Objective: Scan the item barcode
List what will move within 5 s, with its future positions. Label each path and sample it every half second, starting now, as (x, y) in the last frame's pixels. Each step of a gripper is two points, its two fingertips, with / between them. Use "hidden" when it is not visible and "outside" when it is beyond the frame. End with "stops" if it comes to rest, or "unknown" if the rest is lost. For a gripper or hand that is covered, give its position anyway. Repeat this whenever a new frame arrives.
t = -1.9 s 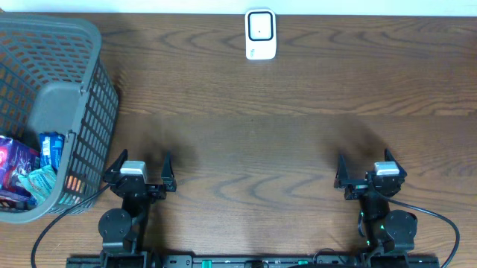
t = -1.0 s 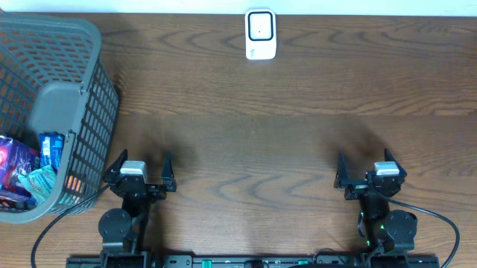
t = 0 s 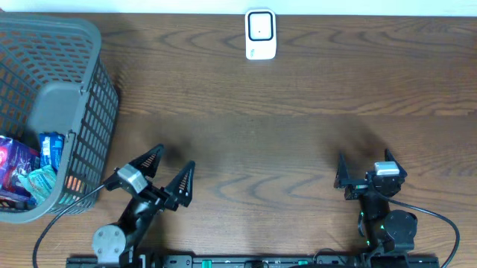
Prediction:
red and purple packet: (12, 168) (12, 168) hidden (12, 168) (12, 168) (12, 168) (13, 167) (13, 140) (38, 47) (196, 49) (242, 71)
robot's left gripper: (159, 143)/(190, 159) (95, 88)/(143, 87) outside/(29, 27) outside outside/(15, 130) outside/(21, 136) (7, 152)/(12, 148) (8, 137)/(10, 135) (11, 49)/(13, 47) (192, 42)/(195, 41) (238, 63)/(241, 63)

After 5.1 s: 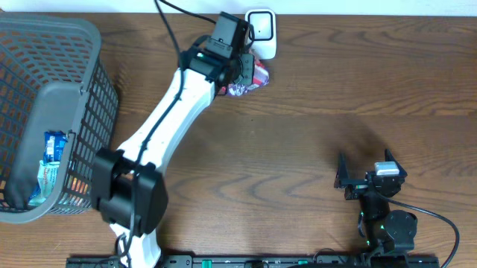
red and purple packet: (245, 77) (256, 98) (260, 104) (260, 104) (251, 122) (245, 135) (247, 135) (255, 129) (262, 123) (267, 119) (271, 115)
robot's left gripper: (238, 68)/(240, 68) (248, 87)/(263, 91) (259, 80)/(275, 85) (250, 76)/(251, 76) (242, 104)/(243, 104) (228, 109)/(232, 110) (191, 130)/(215, 134) (213, 146)/(237, 146) (233, 141)/(252, 137) (253, 104)/(264, 96) (243, 102)/(257, 99)

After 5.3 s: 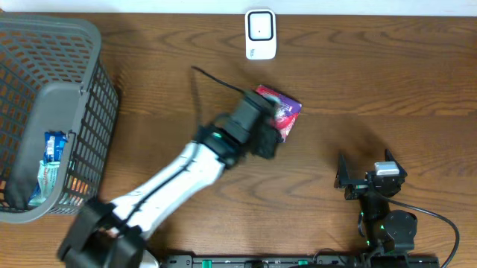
red and purple packet: (273, 113) (273, 112) (273, 111) (274, 110) (274, 110) (273, 101) stops
robot's left gripper: (263, 131)/(278, 138) (272, 146)/(273, 146) (281, 122)/(282, 122) (275, 129)/(276, 129) (280, 137)/(281, 137) (279, 116)/(280, 116) (261, 104)/(288, 106) (83, 63)/(119, 46) outside/(24, 116) (25, 188)/(50, 160) (50, 192)/(68, 175)

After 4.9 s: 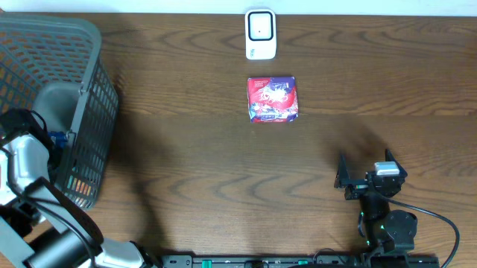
red and purple packet: (273, 99) (273, 99) (273, 99) (273, 99) (273, 99) (280, 99) (286, 100) stops
teal packet: hidden hidden hidden hidden (206, 101) (232, 101) (250, 100) (241, 99) stops
robot's left gripper: (43, 196)/(67, 173) (63, 174)/(65, 172) (5, 95)/(7, 93) (131, 55)/(133, 54) (203, 85)/(205, 84) (231, 93)/(233, 92) (255, 84)/(259, 83) (231, 89)/(238, 85) (214, 57)/(243, 48) (50, 63)/(86, 42) outside/(12, 119)

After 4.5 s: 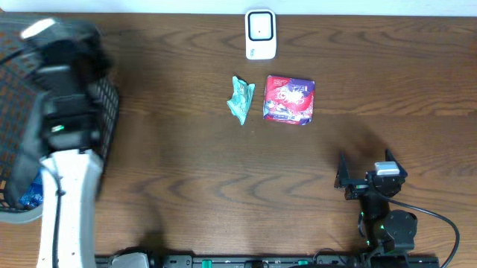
blue cookie packet: (45, 170) (45, 170) (45, 170) (45, 170) (45, 169) (10, 96) (56, 82) (123, 87) (191, 92) (202, 98) (202, 103)
robot's left gripper: (50, 63)/(86, 42) outside/(12, 119) (22, 168)/(52, 146) (40, 168)/(66, 150) (51, 158)/(54, 157) (15, 92)/(17, 90) (29, 57)/(31, 54) (136, 67)/(138, 65) (185, 84)/(187, 83) (198, 90)/(201, 88) (192, 76)/(208, 68)

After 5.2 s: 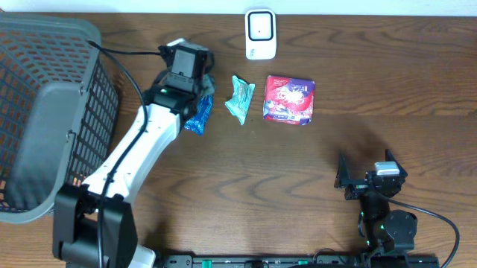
blue cookie packet: (202, 104) (205, 101) (208, 99) (212, 96) stops
robot's left gripper: (182, 82)/(199, 77) (177, 112)/(199, 112) (195, 113)/(213, 113) (203, 104)/(216, 104) (194, 78)/(218, 79) (49, 56)/(79, 41) (4, 147)/(26, 124) (48, 181)/(68, 161) (62, 193)/(78, 171) (68, 194)/(87, 163) (79, 196)/(90, 178)

